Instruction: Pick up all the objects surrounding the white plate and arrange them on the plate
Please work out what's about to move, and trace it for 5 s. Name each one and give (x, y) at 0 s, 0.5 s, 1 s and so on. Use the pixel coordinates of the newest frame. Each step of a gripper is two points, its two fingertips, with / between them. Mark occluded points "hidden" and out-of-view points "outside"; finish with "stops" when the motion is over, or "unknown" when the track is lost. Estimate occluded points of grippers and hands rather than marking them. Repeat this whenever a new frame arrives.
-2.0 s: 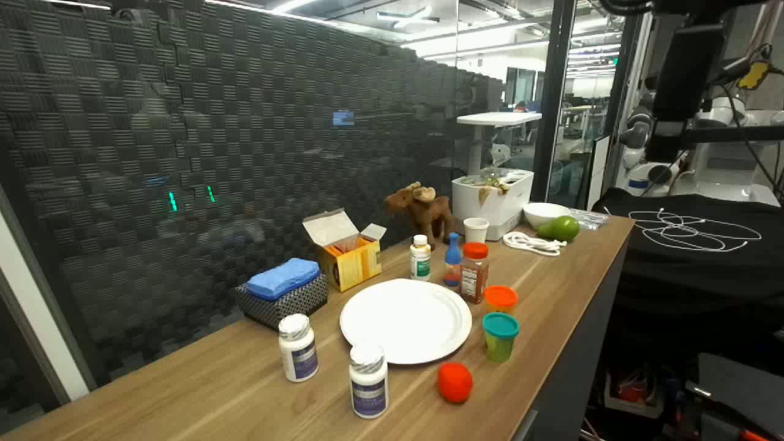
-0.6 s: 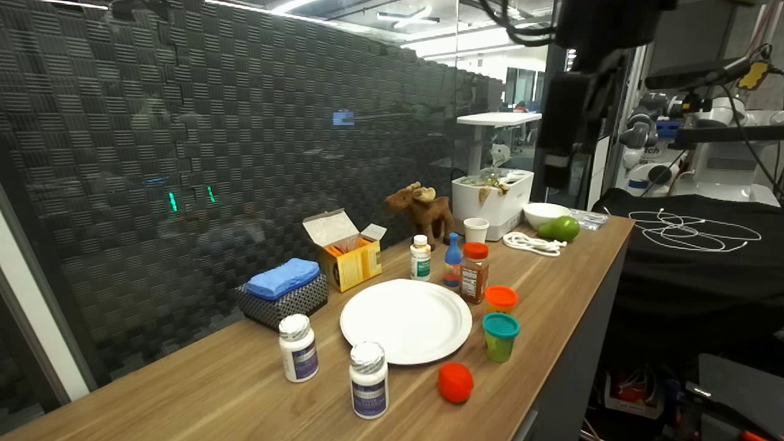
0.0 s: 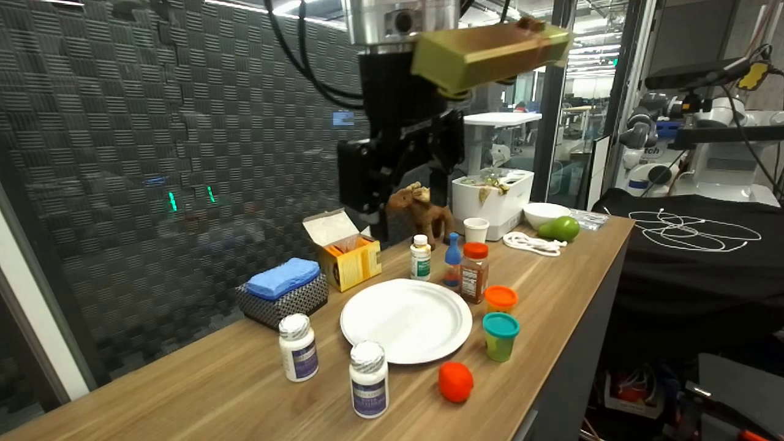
white pill bottle with purple label: (298, 348) (298, 348) (298, 348) (298, 348) (298, 348) (294, 342) (286, 330) (304, 278) (356, 276) (384, 287) (386, 292)
gripper: (433, 206)/(379, 237) (365, 274)/(297, 311) (332, 318)/(262, 358) (313, 309)/(247, 341) (317, 319)/(254, 351) (316, 312)/(261, 339) (300, 319)/(271, 333) (309, 251)/(281, 260) (371, 258)/(348, 265) (393, 271)/(370, 277) (397, 276)/(367, 283)

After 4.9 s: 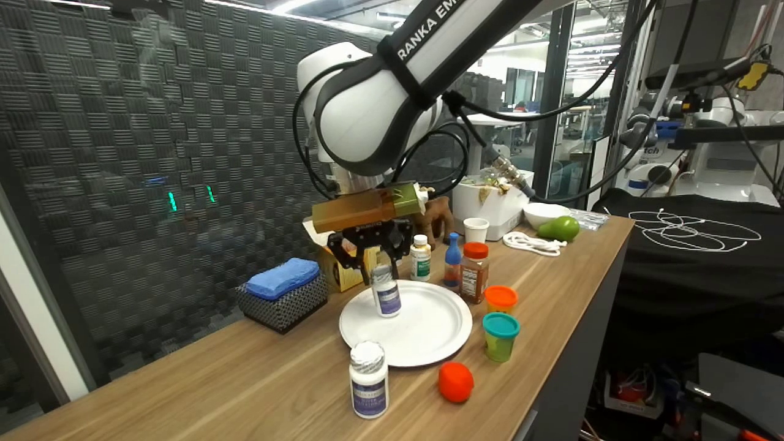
white pill bottle with purple label: (369, 380) (369, 380) (369, 380) (369, 380) (369, 380) (368, 379) (365, 378) (349, 345) (354, 307) (362, 300) (369, 304)
gripper: (396, 276)/(370, 282) (397, 242)/(344, 255) (396, 271)/(329, 297) (414, 337)/(348, 385) (407, 347)/(346, 396) (391, 343)/(332, 385) (375, 352)/(346, 372) (361, 323)/(331, 340) (364, 277)/(337, 288) (385, 290)/(360, 300) (390, 294)/(365, 302)

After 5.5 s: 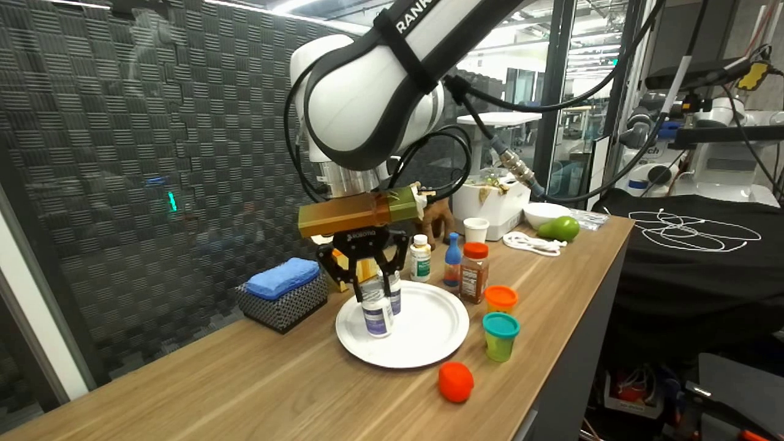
gripper: (388, 294)/(363, 299) (386, 296)/(355, 300) (413, 252)/(364, 263) (445, 203)/(399, 212) (464, 193)/(419, 204) (481, 184)/(439, 200) (483, 187)/(442, 204) (491, 212)/(456, 231) (504, 235)/(472, 252) (502, 255)/(469, 271) (485, 251)/(451, 265)

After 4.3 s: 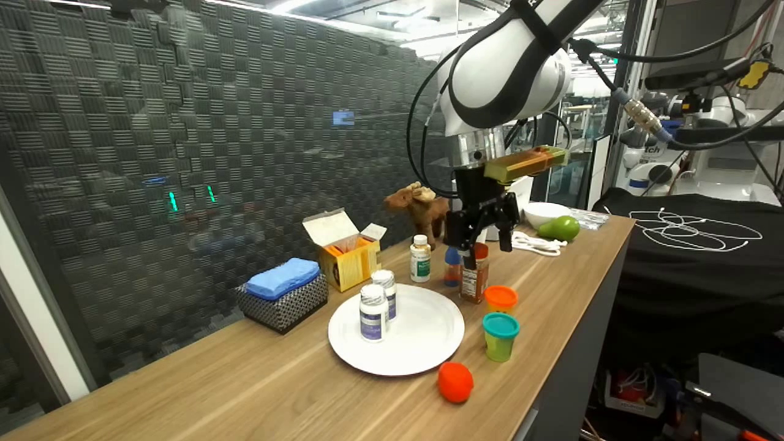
spice jar with red lid: (474, 273) (474, 273) (474, 273) (476, 263) (480, 265) (462, 286) (446, 290) (419, 316) (396, 320) (382, 322) (383, 321)
gripper: (506, 252)/(474, 269) (490, 252)/(456, 266) (483, 254)/(457, 267) (482, 243)/(466, 253) (486, 241)/(469, 252) (466, 261)/(446, 273) (451, 264)/(429, 276) (429, 289)/(404, 298) (400, 298)/(372, 304) (394, 298)/(365, 304) (422, 271)/(374, 286)

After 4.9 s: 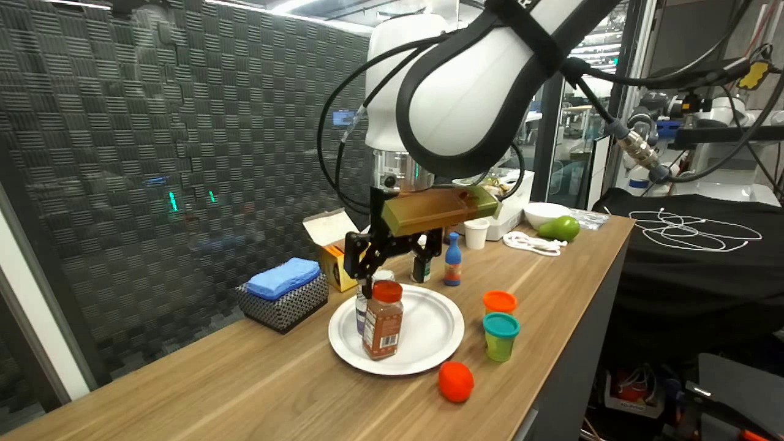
gripper: (416, 281)/(369, 296) (433, 251)/(386, 264) (462, 241)/(415, 259) (518, 230)/(471, 248) (545, 263)/(493, 275) (519, 289)/(467, 288) (515, 295)/(463, 290) (526, 296)/(473, 291) (539, 305)/(484, 303) (534, 316)/(487, 315) (507, 316)/(493, 316)

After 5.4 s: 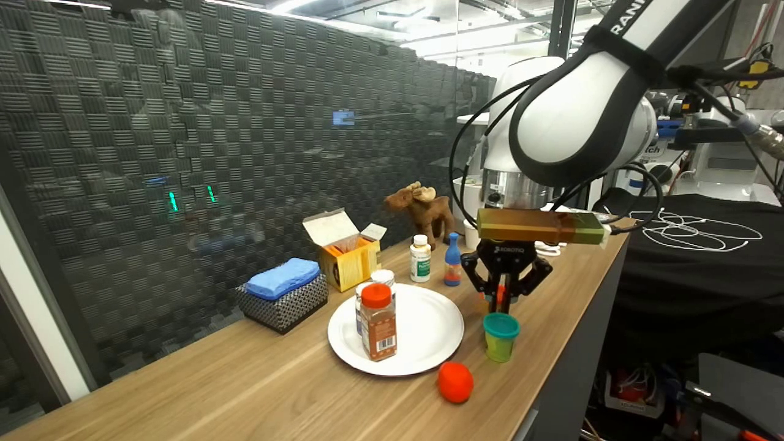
yellow tub with orange lid: (496, 304) (495, 304) (494, 304) (493, 301) (492, 300) (492, 299) (491, 288) (484, 278) (464, 293) (444, 309) (430, 321)
gripper: (504, 316)/(494, 315) (522, 316)/(479, 315) (511, 307)/(457, 303) (512, 302)/(459, 298) (512, 298)/(461, 295) (507, 302)/(469, 300) (506, 290)/(482, 288) (496, 281)/(471, 280) (472, 311)/(445, 312) (452, 319)/(424, 318) (444, 324)/(416, 322)

